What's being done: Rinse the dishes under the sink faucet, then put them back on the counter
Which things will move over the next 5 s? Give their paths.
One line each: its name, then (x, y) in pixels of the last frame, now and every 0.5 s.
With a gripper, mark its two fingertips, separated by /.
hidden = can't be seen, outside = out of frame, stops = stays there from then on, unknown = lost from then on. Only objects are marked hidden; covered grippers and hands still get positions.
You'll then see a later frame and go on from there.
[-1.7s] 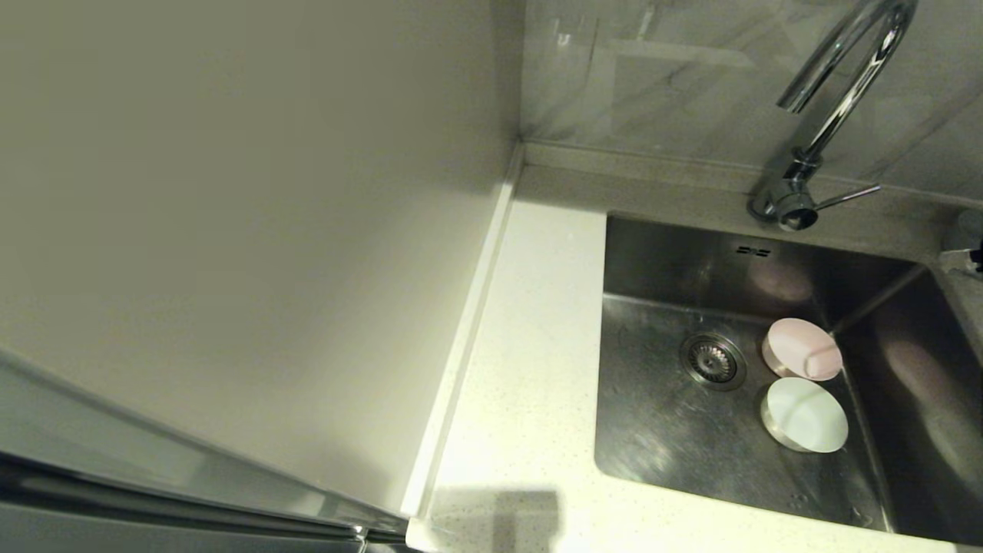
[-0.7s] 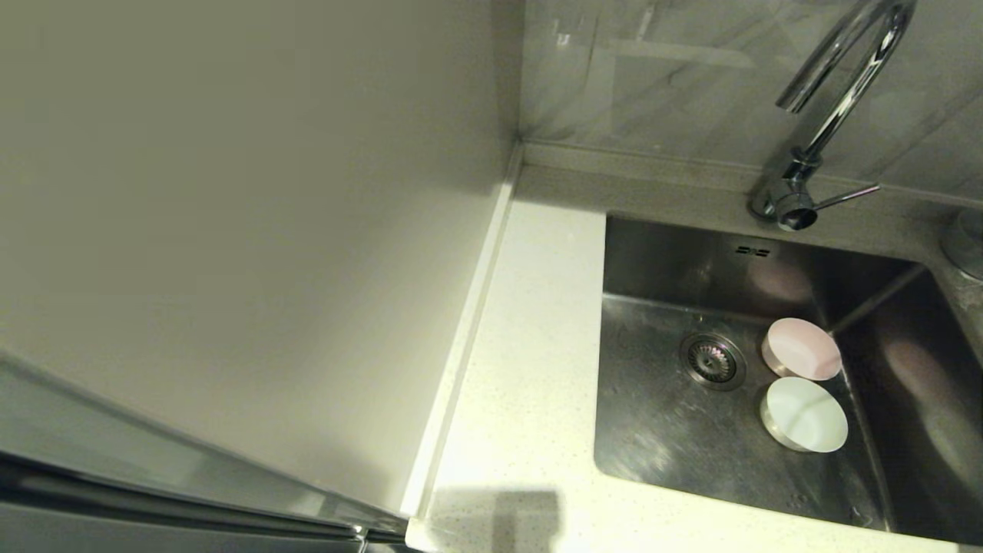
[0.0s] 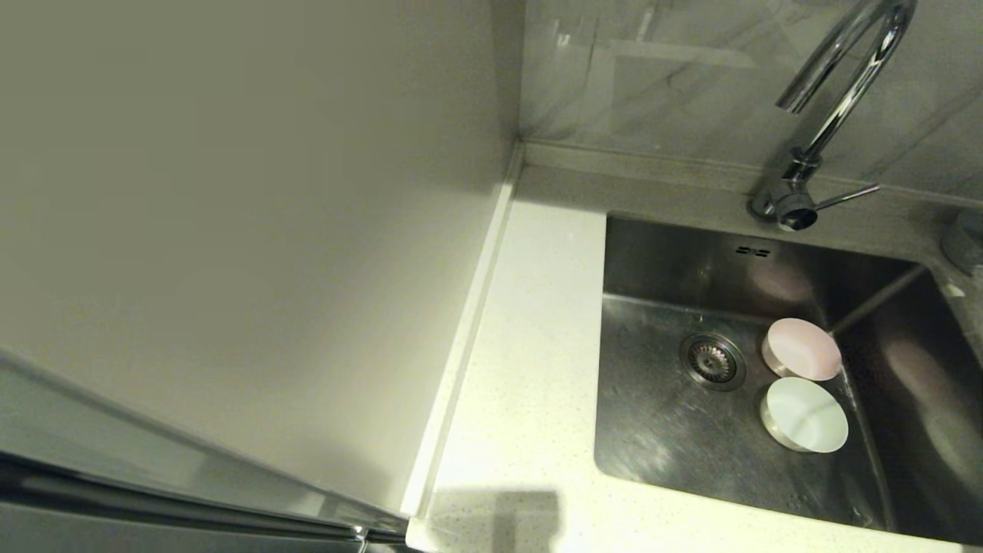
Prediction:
light blue-gray bowl: (975, 246) (975, 246) (975, 246) (976, 246) (980, 256) (981, 264) stops
robot's right gripper: (977, 280)/outside (952, 253)/outside (945, 260)/outside (962, 268)/outside outside outside outside outside (976, 275)/outside (968, 267)/outside outside

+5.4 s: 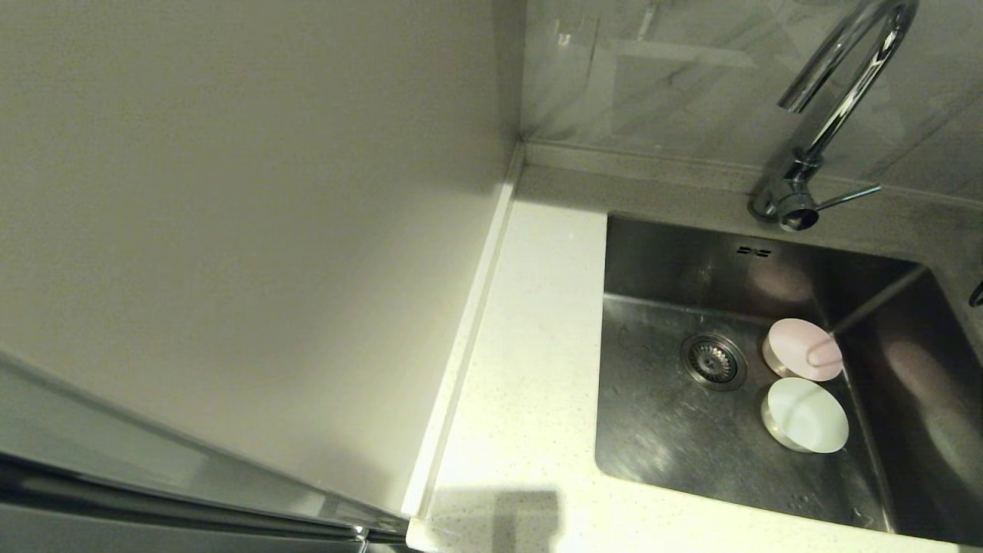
light blue-gray bowl: hidden hidden hidden (877, 293) (791, 335) (748, 362) (712, 373) (696, 379) stops
robot's right gripper: outside outside (981, 251)/(981, 251) (825, 303)/(827, 303) (745, 344)/(747, 343) (708, 368)/(710, 367) (666, 378)/(667, 378) (656, 392)/(671, 387) (659, 367)/(704, 357) (834, 320)/(932, 329) outside

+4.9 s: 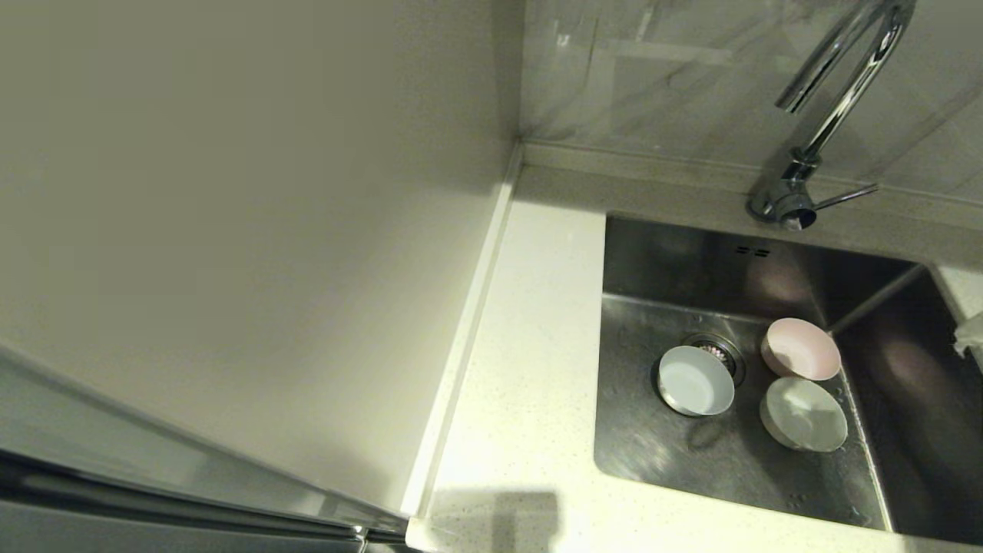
robot's right gripper: (968, 339)/outside outside (937, 136)/(939, 136) (880, 153)/(882, 153) (869, 169)/(871, 169) (876, 175)/(879, 176) (905, 195)/(907, 195) (923, 174)/(925, 174) (890, 164)/(893, 164) (878, 187)/(880, 187) (899, 200)/(901, 200)

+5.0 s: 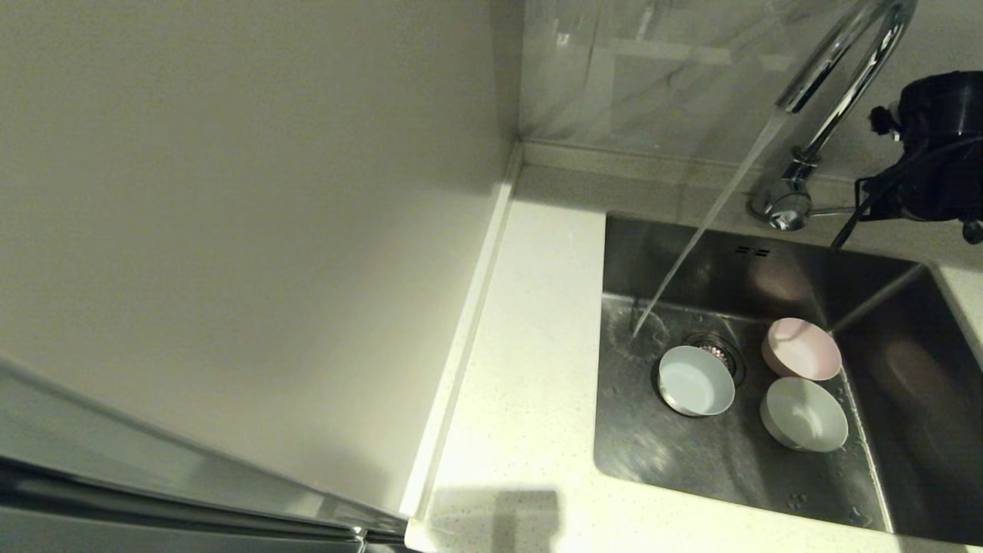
robot's right gripper: (899, 200)/(901, 200) outside outside outside outside outside outside outside stops

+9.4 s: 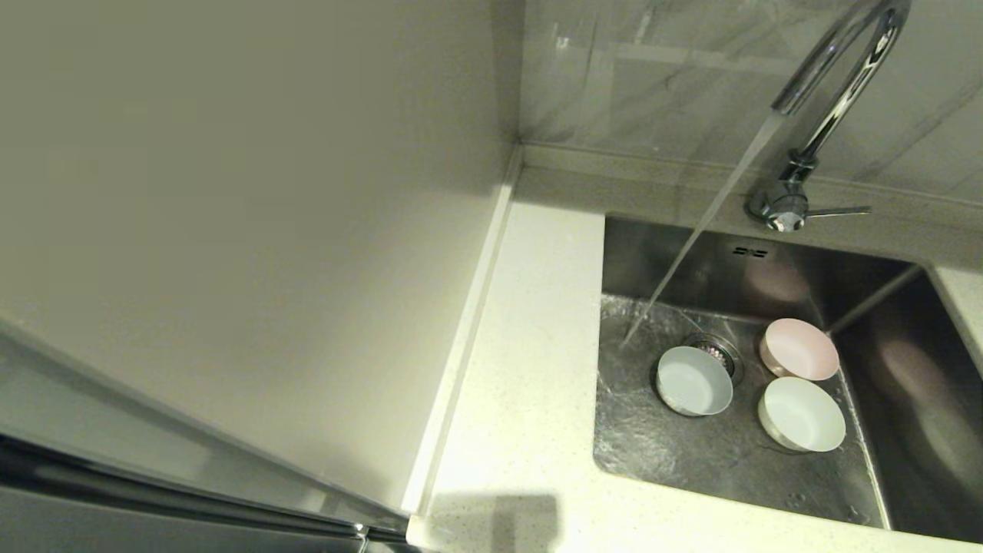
robot's right gripper: outside outside outside outside outside (965, 243)/(966, 244) (889, 227)/(890, 229) (857, 238)/(858, 239) (848, 230)/(848, 232) (850, 211)/(850, 213) (850, 205)/(850, 207)

